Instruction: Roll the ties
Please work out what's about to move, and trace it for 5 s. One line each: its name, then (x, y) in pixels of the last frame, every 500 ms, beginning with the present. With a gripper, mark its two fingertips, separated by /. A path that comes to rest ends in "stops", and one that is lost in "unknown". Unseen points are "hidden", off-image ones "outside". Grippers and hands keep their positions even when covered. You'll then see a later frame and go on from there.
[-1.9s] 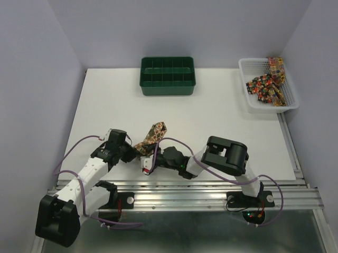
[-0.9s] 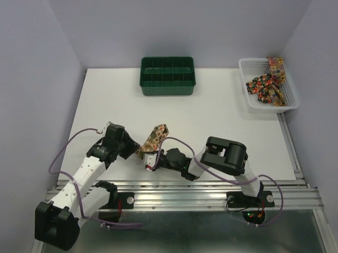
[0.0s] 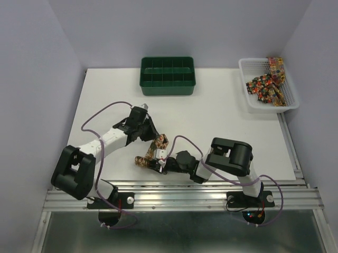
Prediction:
brown floral tie: (153, 152) (153, 153) (156, 153) (157, 152) (159, 150) (160, 150) stops
robot's left gripper: (157, 136)/(159, 135) (161, 138)/(161, 138) (160, 138)/(161, 137) (160, 137)/(161, 137) (160, 134)/(160, 134) (157, 127)/(162, 125) (148, 146)/(157, 143) (150, 151)/(158, 147) (150, 157)/(157, 153) (157, 153)/(157, 153) (156, 153)/(157, 153)
robot's right gripper: (146, 167)/(146, 165) (148, 169)/(148, 166) (151, 168)/(152, 166) (155, 164)/(157, 162) (159, 160)/(160, 160) (160, 158)/(161, 158) (160, 157)/(161, 158) (160, 157)/(161, 158) (160, 157)/(161, 157) (161, 155)/(162, 156) (164, 152)/(168, 152)

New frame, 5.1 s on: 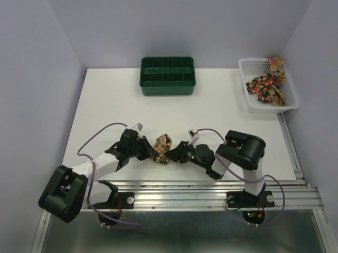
robot's right gripper: (165, 152)/(169, 152) (165, 154)/(168, 152) (163, 155)/(164, 154) (163, 156)/(165, 154) (166, 154)/(168, 152) (166, 162)/(167, 161) (163, 161)/(164, 160) (165, 158)/(167, 155) (168, 160)/(177, 145) (163, 171)/(162, 152) (160, 167)/(157, 150)

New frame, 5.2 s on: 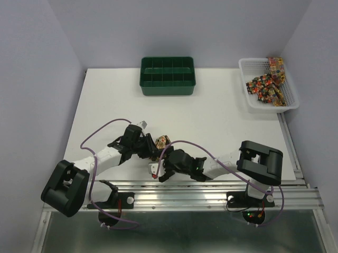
brown floral tie: (161, 149) (161, 149) (162, 149) (161, 148) (161, 145) (161, 139) (164, 129) (167, 127) (171, 126) (170, 130) (161, 141)
robot's left gripper: (156, 154)/(160, 153) (155, 155)/(159, 153) (153, 155)/(158, 152) (150, 153)/(157, 149) (145, 143)/(154, 138) (144, 141)/(153, 136) (145, 130)/(154, 127) (154, 109)/(158, 109) (148, 123)/(150, 122) (148, 134)/(149, 133) (146, 139)/(147, 139)
robot's right gripper: (160, 167)/(158, 151) (159, 167)/(159, 155) (158, 165)/(159, 156) (157, 161)/(158, 155) (160, 154)/(162, 150) (160, 144)/(162, 141) (168, 130)/(170, 127) (171, 130)/(173, 128) (179, 125)/(182, 123) (172, 133)/(174, 130) (164, 148)/(164, 145)

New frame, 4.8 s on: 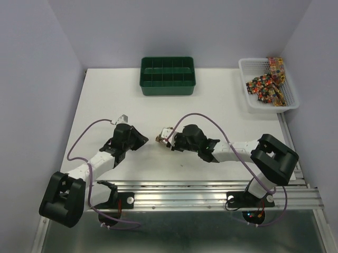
brown floral tie: (163, 139) (160, 144) (158, 148) (158, 148) (159, 148) (159, 146) (160, 147) (161, 147) (160, 147) (157, 148) (155, 149)
robot's left gripper: (146, 139)/(147, 138) (146, 141)/(147, 140) (148, 140)/(152, 137) (149, 147)/(159, 141) (154, 151)/(161, 148) (153, 150)/(161, 146) (153, 150)/(161, 146) (154, 150)/(162, 146) (155, 150)/(163, 147) (153, 152)/(160, 148) (153, 152)/(157, 149)
robot's right gripper: (166, 144)/(167, 140) (162, 151)/(162, 148) (162, 160)/(162, 156) (162, 160)/(162, 157) (162, 160)/(161, 156) (167, 169)/(163, 151) (173, 150)/(175, 146) (171, 152)/(173, 150) (166, 150)/(168, 148) (162, 152)/(163, 151) (160, 155)/(162, 153)

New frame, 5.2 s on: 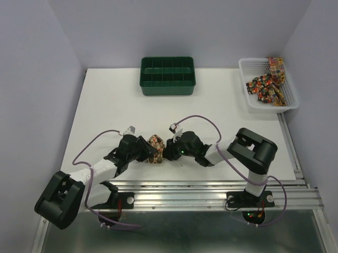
robot's left gripper: (153, 153)/(157, 150) (155, 152)/(159, 150) (160, 149)/(161, 149) (158, 149)/(160, 149) (154, 154)/(161, 151) (153, 154)/(160, 151) (152, 155)/(157, 151) (153, 154)/(155, 152) (152, 155)/(155, 153) (153, 154)/(156, 153) (160, 152)/(162, 152)
robot's right gripper: (160, 155)/(163, 153) (171, 145)/(177, 143) (164, 135)/(171, 131) (173, 140)/(178, 138) (168, 154)/(170, 152) (161, 156)/(163, 155) (157, 157)/(158, 157) (154, 159)/(156, 159) (158, 160)/(163, 158) (165, 147)/(177, 139) (176, 138)/(191, 136)

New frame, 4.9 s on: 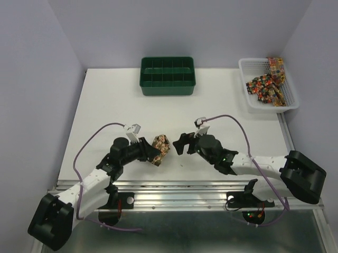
brown floral tie: (160, 150) (167, 149) (167, 147) (168, 145) (173, 146) (173, 148) (171, 150) (169, 152) (167, 154) (165, 155) (164, 155)
robot's left gripper: (158, 151)/(160, 151) (164, 149)/(166, 150) (165, 149)/(167, 150) (164, 147)/(166, 148) (170, 146)/(172, 146) (170, 150)/(172, 149) (170, 151)/(172, 150) (167, 156)/(169, 154) (166, 157)/(168, 155) (163, 158)/(166, 155) (162, 159)/(164, 156)
robot's right gripper: (174, 141)/(189, 137) (170, 144)/(181, 142) (168, 140)/(171, 139) (173, 136)/(173, 136) (182, 138)/(182, 138) (186, 140)/(190, 140) (174, 155)/(181, 138) (170, 177)/(169, 158) (164, 169)/(166, 151) (161, 170)/(163, 155) (158, 169)/(161, 155)

